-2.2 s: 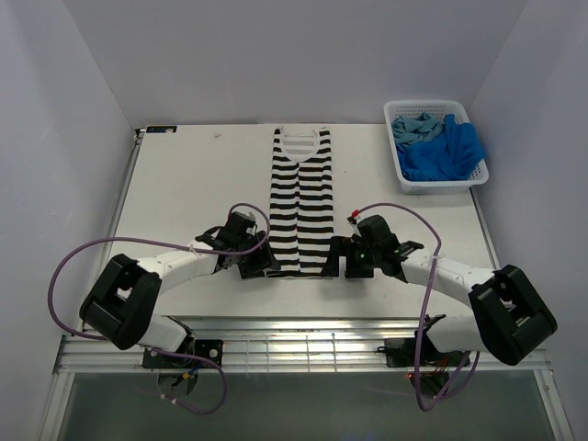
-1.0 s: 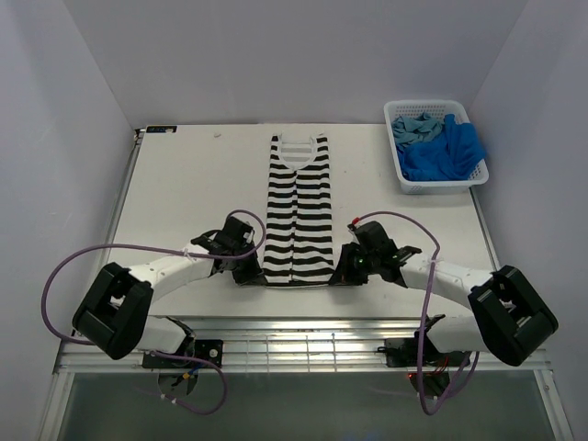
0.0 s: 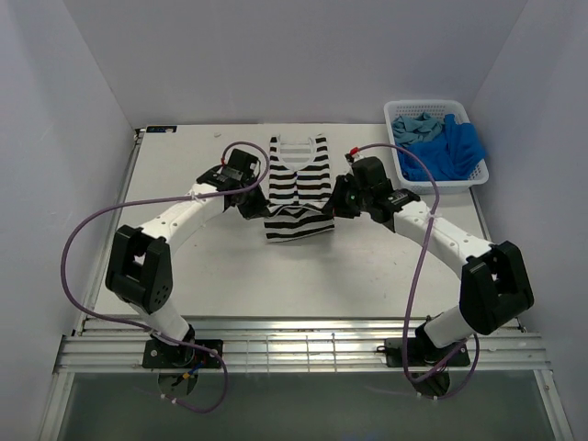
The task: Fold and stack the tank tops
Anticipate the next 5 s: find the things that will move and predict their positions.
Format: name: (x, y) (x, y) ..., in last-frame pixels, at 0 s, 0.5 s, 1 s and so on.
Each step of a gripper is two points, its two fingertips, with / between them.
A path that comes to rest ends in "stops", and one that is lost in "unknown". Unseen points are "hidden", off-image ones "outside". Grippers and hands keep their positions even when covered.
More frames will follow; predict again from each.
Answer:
black-and-white striped tank top: (299, 190) (299, 187) (299, 183) (300, 179) (300, 179) (300, 179) (300, 179) (300, 179) (285, 189) stops
robot's left gripper: (269, 214)/(269, 214) (272, 189)/(272, 189) (275, 182)/(275, 182) (272, 183)/(272, 183) (271, 177)/(274, 176) (262, 177)/(286, 169) (272, 198)/(293, 188) (272, 214)/(292, 204) (261, 229)/(283, 218) (246, 236)/(270, 225) (256, 232)/(266, 227)
robot's right gripper: (324, 210)/(324, 210) (328, 186)/(329, 186) (325, 181)/(326, 181) (323, 176)/(323, 176) (323, 173)/(326, 174) (316, 176)/(335, 182) (302, 198)/(320, 202) (305, 219)/(322, 225) (313, 228)/(331, 232) (311, 225)/(331, 229) (312, 227)/(324, 230)

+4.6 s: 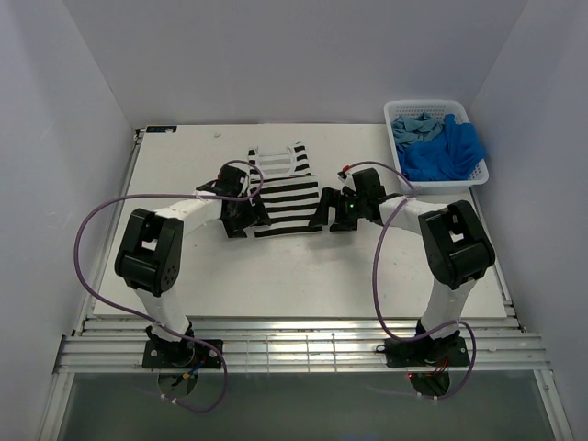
black-and-white striped tank top: (284, 191) (284, 191) (288, 203) (292, 217) (297, 231) (297, 227) (295, 222) stops
robot's left gripper: (247, 235)/(269, 224) (258, 232)/(265, 228) (265, 232)/(265, 232) (269, 252)/(269, 252) (271, 235)/(271, 235) (265, 221)/(265, 221) (261, 209)/(261, 209) (248, 212)/(266, 193) (255, 201)/(276, 184) (268, 200)/(288, 185) (264, 201)/(283, 185)
robot's right gripper: (309, 225)/(329, 229) (313, 228)/(323, 230) (321, 231)/(321, 231) (337, 250)/(337, 250) (343, 240)/(343, 240) (335, 211)/(335, 211) (325, 196)/(325, 196) (323, 192)/(325, 193) (312, 189)/(330, 195) (300, 186)/(316, 193) (300, 188)/(316, 195)

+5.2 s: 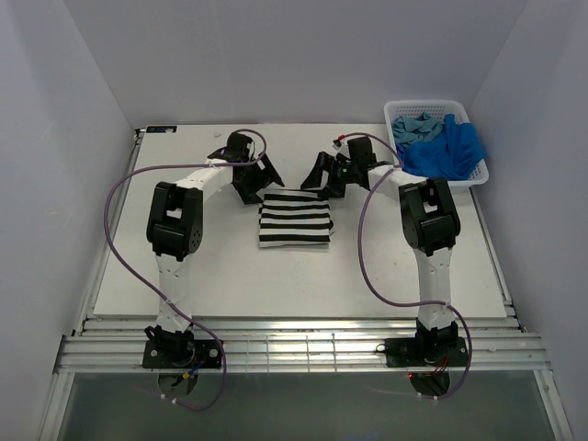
black-and-white striped tank top: (295, 219) (295, 219) (295, 218) (284, 209) (237, 178) (203, 157) (187, 148) (183, 147) stops
robot's left gripper: (263, 201)/(282, 185) (248, 204)/(271, 190) (257, 225)/(275, 215) (267, 216)/(268, 215) (213, 180)/(214, 180) (178, 159)/(180, 159) (159, 152)/(168, 153) (140, 139)/(166, 135) (171, 122)/(196, 112) (191, 163)/(215, 152) (191, 165)/(214, 153)
robot's right gripper: (301, 187)/(317, 195) (313, 183)/(330, 185) (328, 202)/(348, 203) (338, 200)/(359, 201) (343, 198)/(365, 199) (350, 189)/(372, 189) (353, 183)/(376, 184) (392, 143)/(418, 149) (416, 150)/(441, 156) (409, 170)/(434, 175) (424, 164)/(425, 164)

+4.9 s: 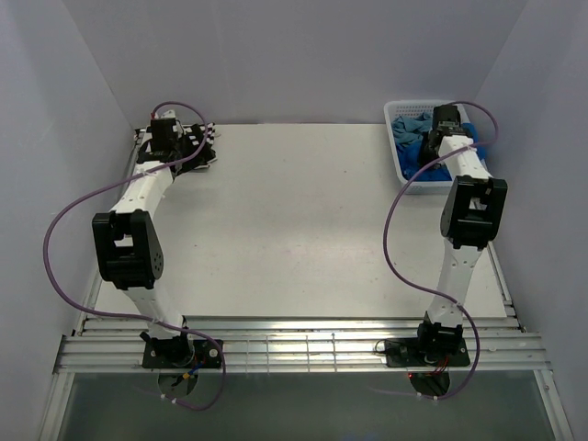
bright blue tank top: (442, 154) (380, 137) (328, 136) (321, 207) (316, 251) stops
robot's left gripper: (191, 166)/(214, 154) (197, 159)/(220, 147) (196, 186)/(216, 168) (210, 249)/(230, 229) (238, 265)/(261, 249) (248, 264)/(264, 255) (248, 252)/(263, 245) (248, 249)/(261, 244) (254, 243)/(259, 241) stops
robot's right gripper: (422, 168)/(423, 168) (433, 93)/(434, 93) (327, 104)/(328, 103) (358, 231)/(382, 227) (335, 259)/(359, 253) (325, 263)/(350, 259) (325, 264)/(350, 259) (324, 266)/(350, 262) (324, 266)/(350, 262) (324, 266)/(350, 262) (312, 273)/(339, 266)

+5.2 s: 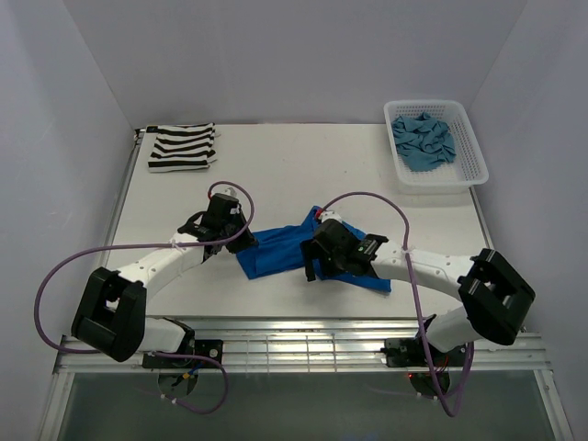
bright blue tank top: (316, 251) (316, 251) (307, 236) (297, 231) (294, 248) (310, 260) (311, 260) (310, 259) (310, 258) (316, 226) (308, 207)
robot's left gripper: (258, 243)/(258, 243) (258, 240)/(258, 240) (243, 217)/(243, 217) (186, 146)/(186, 146) (161, 162)/(161, 162) (224, 223)/(224, 223) (228, 211)/(228, 211) (229, 218)/(229, 218) (229, 218)/(229, 218) (196, 171)/(196, 171) (171, 148)/(171, 148)
robot's right gripper: (307, 273)/(336, 265) (317, 268)/(323, 267) (348, 234)/(348, 234) (394, 183)/(395, 183) (421, 196)/(422, 196) (375, 220)/(395, 221) (366, 262)/(391, 267) (360, 287)/(387, 296) (374, 284)/(375, 285) (400, 191)/(400, 191) (414, 170)/(414, 170)

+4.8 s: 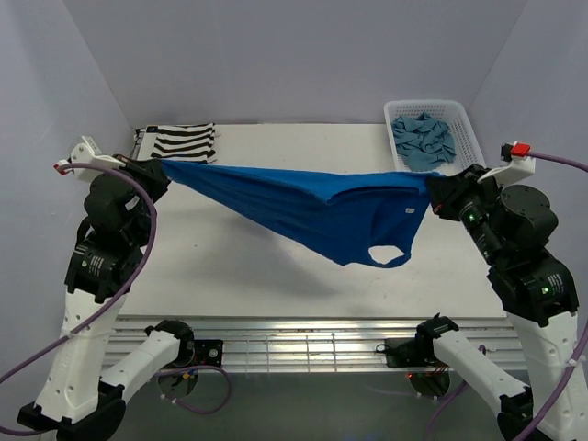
bright blue tank top: (320, 204) (302, 146) (299, 163) (301, 226) (301, 227) (298, 222) (297, 218) (296, 219) stops
robot's left gripper: (158, 159)/(158, 159) (191, 98)/(191, 98) (194, 155)/(194, 155) (184, 215)/(206, 194) (221, 217)/(240, 198) (231, 204)/(249, 187) (228, 199)/(247, 182) (198, 221)/(220, 201) (189, 279)/(210, 257) (195, 278)/(209, 262) (206, 265)/(206, 265)
robot's right gripper: (429, 177)/(429, 177) (405, 106)/(406, 106) (404, 158)/(405, 158) (399, 218)/(425, 225) (359, 228)/(385, 230) (350, 211)/(376, 212) (349, 195)/(374, 195) (321, 209)/(346, 198) (304, 265)/(325, 246) (307, 267)/(328, 249) (306, 281)/(325, 259)

